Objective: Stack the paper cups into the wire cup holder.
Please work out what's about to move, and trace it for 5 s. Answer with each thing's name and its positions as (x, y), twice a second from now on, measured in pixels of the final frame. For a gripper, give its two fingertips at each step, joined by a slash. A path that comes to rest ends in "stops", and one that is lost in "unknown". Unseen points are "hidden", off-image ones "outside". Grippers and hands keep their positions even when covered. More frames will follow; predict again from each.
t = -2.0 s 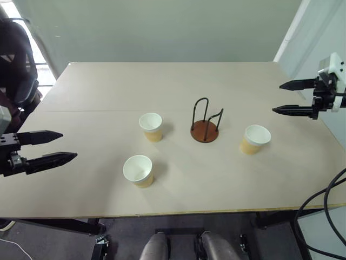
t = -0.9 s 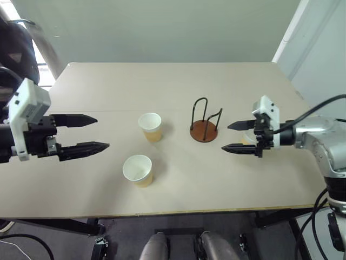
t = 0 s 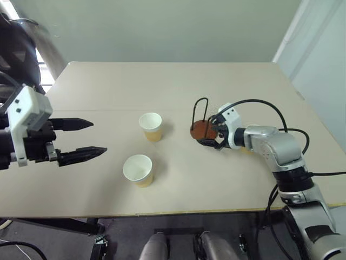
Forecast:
wire cup holder with wooden base: (205, 122) (205, 122) (205, 122) (205, 133) (202, 148) (196, 159) (190, 170) stops
left gripper: (94, 125)/(108, 149) (93, 125)/(106, 150) (98, 118)/(109, 145) (98, 123)/(109, 150) (99, 132)/(107, 160) (100, 142)/(105, 171) (101, 152)/(103, 183) (103, 146)/(105, 177) (106, 140)/(108, 170) (111, 144)/(112, 177) (108, 146)/(110, 179)
right gripper: (205, 127)/(196, 140) (202, 123)/(197, 131) (202, 124)/(201, 126) (205, 136)/(205, 138) (204, 151)/(204, 154) (200, 162)/(201, 166) (196, 173)/(198, 178) (220, 149)/(225, 168) (250, 119)/(257, 147) (244, 132)/(251, 155) (241, 127)/(247, 152)

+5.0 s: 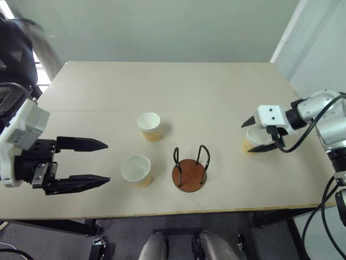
yellow and white paper cup: (256, 140) (257, 141) (257, 141) (256, 141) (224, 112) (201, 143) (197, 154) (193, 162) stops
left gripper: (108, 146)/(110, 179) (109, 140)/(111, 173) (102, 131)/(104, 164) (90, 129)/(91, 166) (90, 144)/(90, 181) (91, 146)/(92, 183) (89, 147)/(92, 184) (95, 149)/(97, 185) (110, 153)/(110, 186) (122, 159)/(122, 187) (134, 165)/(133, 188)
right gripper: (241, 127)/(247, 152) (248, 135)/(254, 157) (256, 142)/(255, 155) (258, 144)/(255, 151) (238, 113)/(231, 128) (214, 141)/(208, 156) (204, 150)/(207, 165) (220, 128)/(232, 151) (271, 78)/(282, 116) (274, 87)/(285, 124) (278, 96)/(289, 133)

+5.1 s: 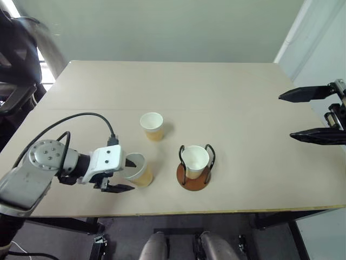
wire cup holder with wooden base: (195, 170) (197, 169) (200, 169) (202, 170) (208, 171) (208, 171) (206, 170) (204, 168) (202, 166) (200, 165) (199, 165)
yellow and white paper cup: (195, 161) (198, 161) (200, 161) (203, 162) (208, 164) (208, 164) (207, 162) (205, 162) (204, 161) (202, 161) (200, 160)
yellow and white paper cup: (136, 170) (141, 150) (159, 125) (208, 111) (212, 136) (209, 140) (208, 142) (206, 144) (204, 146) (202, 150) (200, 155)
yellow and white paper cup: (151, 127) (155, 127) (158, 126) (160, 126) (165, 127) (165, 127) (165, 127) (165, 127) (165, 127) (163, 127) (161, 127)
left gripper: (137, 166)/(135, 188) (138, 152)/(142, 163) (151, 128)/(159, 137) (197, 109)/(203, 122) (202, 134)/(205, 147) (201, 139)/(202, 151) (200, 141)/(200, 152) (198, 142)/(197, 152) (196, 145)/(194, 154) (194, 121)/(188, 137) (192, 96)/(182, 120)
right gripper: (278, 98)/(289, 135) (280, 99)/(290, 137) (285, 102)/(291, 140) (295, 108)/(295, 148) (297, 113)/(294, 153) (296, 118)/(291, 159) (297, 123)/(289, 164) (298, 123)/(288, 164) (298, 123)/(287, 162) (298, 120)/(287, 159) (298, 117)/(288, 156)

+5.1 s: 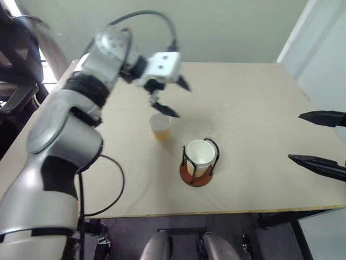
wire cup holder with wooden base: (198, 165) (202, 165) (205, 165) (205, 165) (205, 165) (204, 165) (204, 165) (204, 165) (198, 165) (196, 163) (194, 161)
yellow and white paper cup: (200, 160) (204, 160) (207, 161) (207, 161) (207, 161) (206, 161) (206, 161) (205, 161) (199, 160) (196, 159) (194, 157)
yellow and white paper cup: (200, 156) (205, 157) (208, 157) (208, 157) (208, 157) (207, 157) (207, 157) (206, 157) (200, 157) (197, 156) (194, 154)
yellow and white paper cup: (161, 127) (166, 127) (169, 128) (176, 113) (196, 106) (209, 134) (208, 142) (208, 152) (200, 153) (197, 152) (194, 150)
left gripper: (191, 92)/(181, 117) (169, 110)/(164, 132) (171, 124)/(168, 139) (176, 114)/(177, 119) (193, 105)/(194, 112) (204, 134)/(204, 142) (205, 141)/(202, 148) (209, 131)/(199, 144) (177, 84)/(173, 113) (119, 106)/(131, 124) (72, 125)/(96, 134)
right gripper: (298, 116)/(288, 155) (296, 113)/(287, 151) (295, 112)/(287, 149) (298, 111)/(289, 149) (300, 108)/(290, 147) (301, 109)/(291, 148) (302, 111)/(291, 150) (298, 111)/(288, 149) (279, 113)/(274, 145) (271, 106)/(267, 132) (261, 104)/(257, 125)

